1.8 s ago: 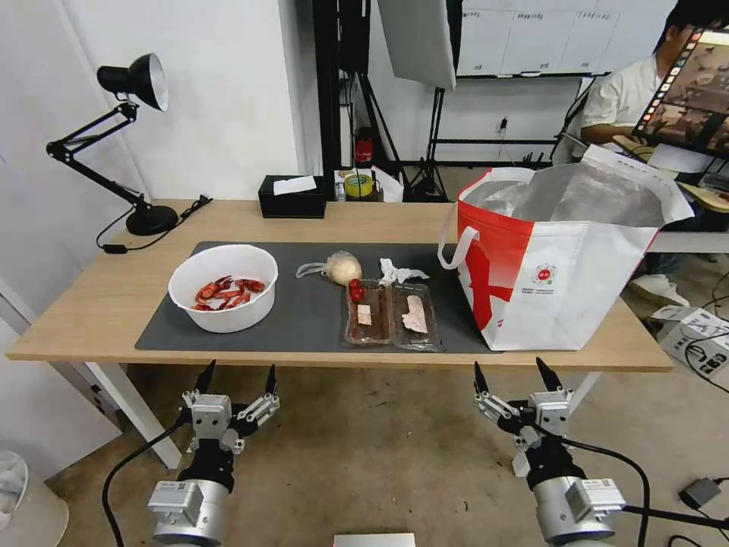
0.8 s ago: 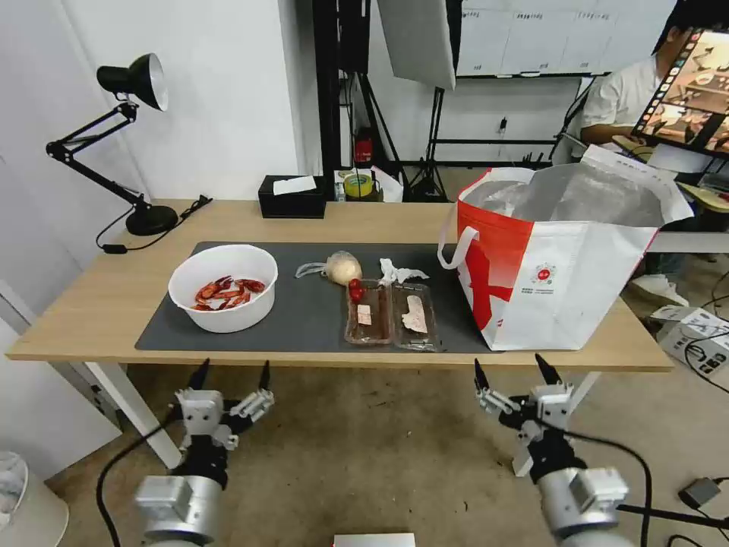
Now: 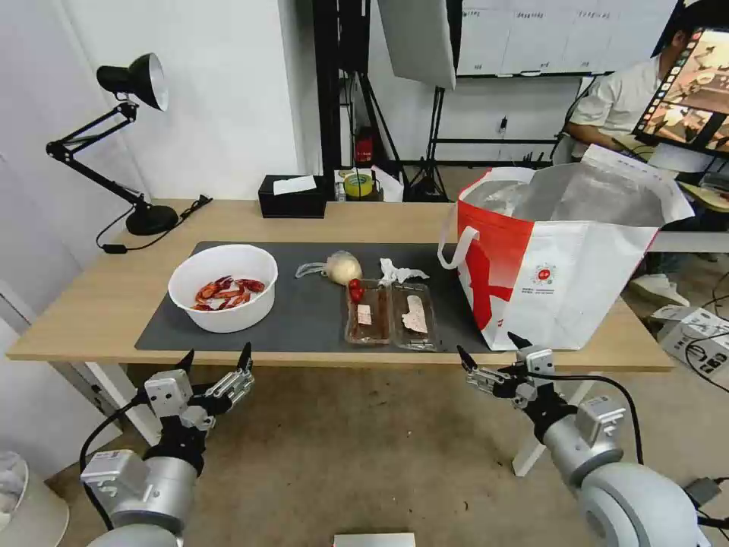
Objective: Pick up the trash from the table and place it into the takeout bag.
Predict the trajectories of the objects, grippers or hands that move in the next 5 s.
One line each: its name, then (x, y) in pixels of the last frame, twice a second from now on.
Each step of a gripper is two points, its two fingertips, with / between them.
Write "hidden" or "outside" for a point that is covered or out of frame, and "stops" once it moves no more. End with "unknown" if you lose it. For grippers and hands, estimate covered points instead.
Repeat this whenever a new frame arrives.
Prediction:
robot's left gripper: (192, 355)/(250, 345) (196, 362)/(254, 353) (191, 366)/(250, 357) (195, 371)/(253, 362) (198, 373)/(254, 363) (198, 376)/(254, 365) stops
robot's right gripper: (511, 336)/(459, 349) (471, 339)/(427, 342) (423, 351)/(397, 328) (403, 358)/(385, 325) (398, 355)/(385, 318) (397, 353)/(387, 314) (388, 353)/(380, 314) (387, 353)/(379, 314) (388, 354)/(380, 314) (392, 351)/(384, 312) (395, 351)/(388, 311)

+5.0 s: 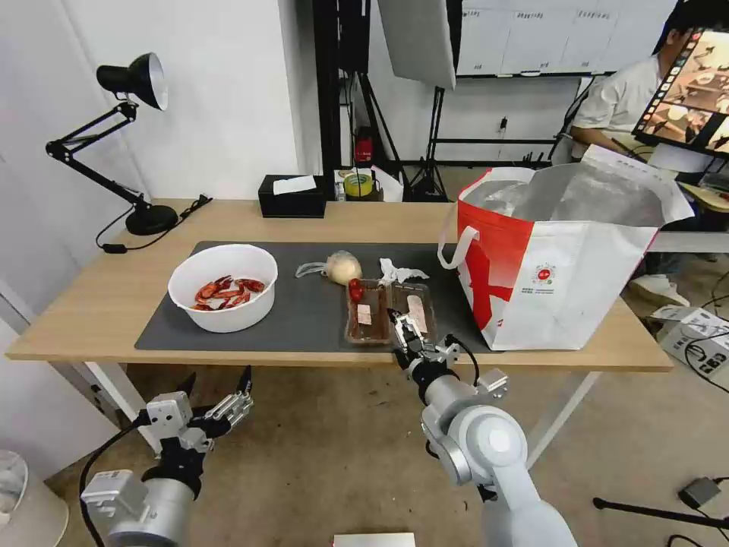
clear plastic clamshell food container: (391, 315) (391, 315) (393, 313) (394, 310) (393, 306) (383, 307) (373, 308) stops
robot's left gripper: (193, 378)/(250, 368) (193, 379)/(250, 369) (191, 379)/(249, 369) (191, 379)/(248, 369) (191, 378)/(249, 368) (189, 378)/(246, 368) (182, 378)/(241, 368) (181, 375)/(240, 365) (202, 358)/(257, 350) (229, 342)/(276, 336) (264, 332)/(304, 332)
robot's right gripper: (395, 351)/(388, 311) (400, 351)/(393, 311) (403, 348)/(396, 308) (410, 343)/(397, 305) (428, 327)/(404, 296) (421, 302)/(392, 276) (374, 306)/(348, 277) (385, 280)/(352, 267) (372, 264)/(359, 269) (361, 277)/(360, 278) (360, 278)/(360, 278)

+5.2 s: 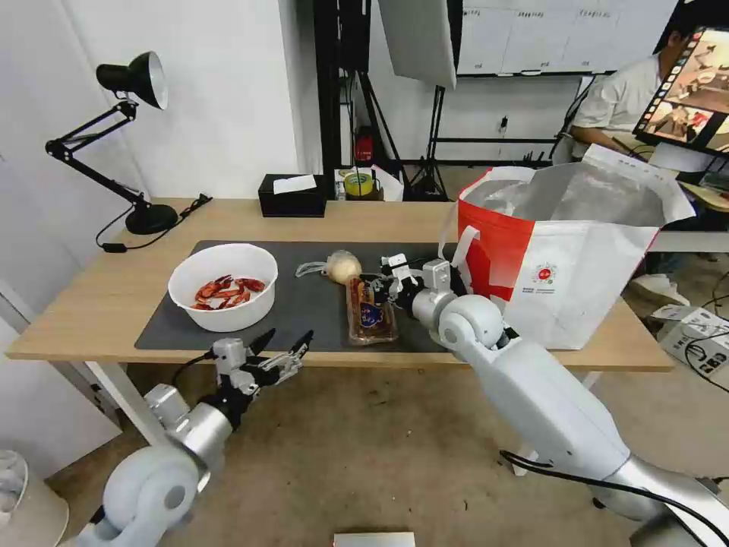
robot's left gripper: (274, 332)/(313, 333) (316, 309)/(333, 285) (337, 317)/(356, 292) (343, 318)/(364, 295) (342, 320)/(364, 297) (340, 322)/(364, 300) (346, 323)/(370, 301) (354, 323)/(377, 302) (363, 321)/(374, 312) (368, 317)/(368, 317) (361, 311)/(361, 311)
robot's right gripper: (363, 278)/(363, 278) (372, 276)/(372, 276) (377, 274)/(377, 274) (382, 277)/(381, 277) (381, 280)/(381, 280) (381, 283)/(381, 283) (379, 286)/(379, 286) (380, 285)/(380, 285) (380, 285)/(380, 285) (382, 283)/(382, 283) (389, 266)/(389, 266)

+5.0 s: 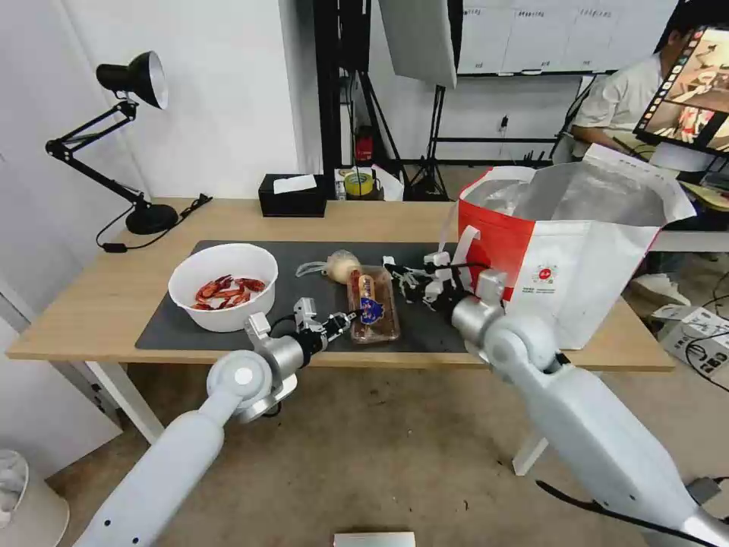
clear plastic clamshell food container: (372, 304) (358, 287) (367, 259) (416, 198) hidden hidden hidden hidden hidden hidden hidden
robot's left gripper: (361, 311)/(361, 311) (348, 294)/(348, 294) (355, 259)/(355, 259) (391, 207)/(391, 207) (466, 163)/(466, 162) (499, 167)/(499, 167) (518, 192)/(521, 192) (509, 188)/(543, 181) (371, 185)/(416, 182) (280, 246)/(325, 260) (205, 306)/(256, 315)
robot's right gripper: (389, 266)/(389, 266) (435, 286)/(417, 294) (488, 322)/(442, 337) (506, 362)/(455, 376) (508, 360)/(458, 374) (504, 364)/(455, 377) (502, 364)/(453, 377) (496, 365)/(448, 379) (496, 348)/(447, 362) stops

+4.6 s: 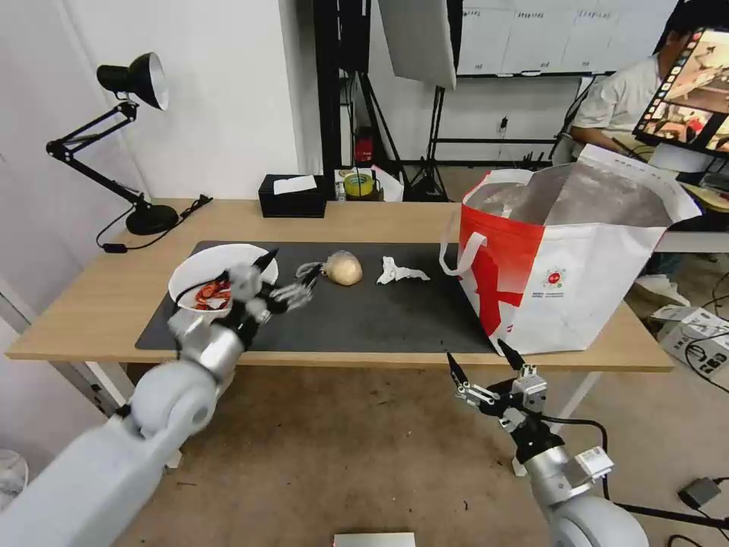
robot's left gripper: (263, 259)/(309, 273) (194, 320)/(246, 328) (174, 368)/(228, 374) (174, 370)/(227, 375) (188, 365)/(240, 372) (202, 352)/(250, 361) (200, 352)/(248, 361) stops
robot's right gripper: (499, 343)/(450, 356) (495, 345)/(447, 358) (498, 355)/(450, 367) (496, 357)/(448, 369) (474, 342)/(427, 359) (446, 307)/(401, 328) (423, 285)/(380, 302) (415, 267)/(373, 278) (415, 261)/(374, 267) (412, 267)/(373, 271) (410, 270)/(375, 273)

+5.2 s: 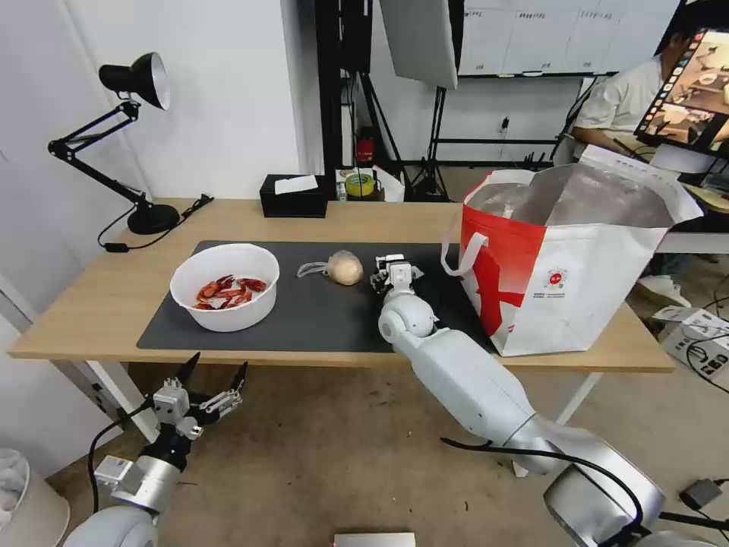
crumpled white tissue: (399, 272) (392, 266) (385, 260) (408, 228) (450, 178) (536, 160) (524, 177) (513, 181) (514, 177) (514, 167) (515, 169)
robot's right gripper: (404, 272)/(379, 274) (399, 274)/(395, 274) (394, 262)/(394, 262) (385, 247)/(384, 247) (475, 169)/(474, 169) (542, 165)/(542, 165) (550, 176)/(522, 172) (562, 186)/(505, 177) (564, 186)/(520, 159) (555, 187)/(526, 145) (551, 186)/(527, 139)

